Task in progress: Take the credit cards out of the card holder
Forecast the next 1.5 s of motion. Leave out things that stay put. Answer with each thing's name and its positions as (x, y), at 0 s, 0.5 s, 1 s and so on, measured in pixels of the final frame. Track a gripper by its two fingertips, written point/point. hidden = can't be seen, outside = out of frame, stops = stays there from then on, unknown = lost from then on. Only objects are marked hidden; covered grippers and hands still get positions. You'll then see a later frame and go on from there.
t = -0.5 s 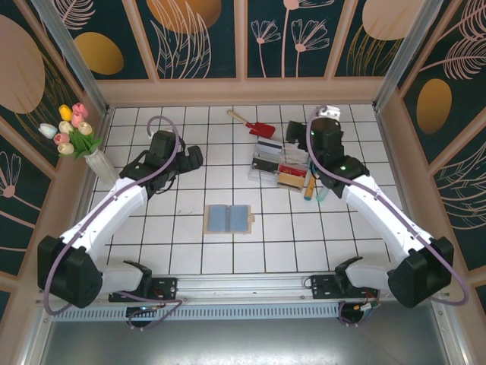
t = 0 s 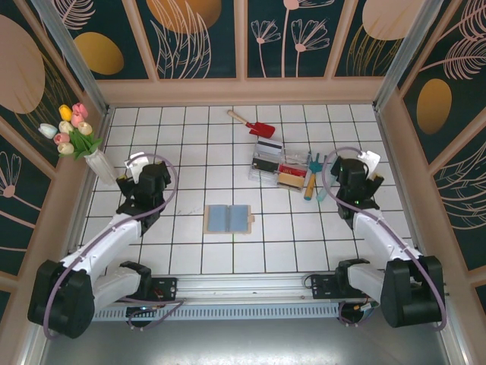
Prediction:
robot's left gripper: (123, 172)/(151, 160) (110, 184)/(137, 170) (121, 170)/(149, 163) (126, 164)/(153, 158)
robot's right gripper: (347, 160)/(373, 172) (337, 172)/(364, 180) (337, 167)/(364, 173) (334, 162)/(360, 167)

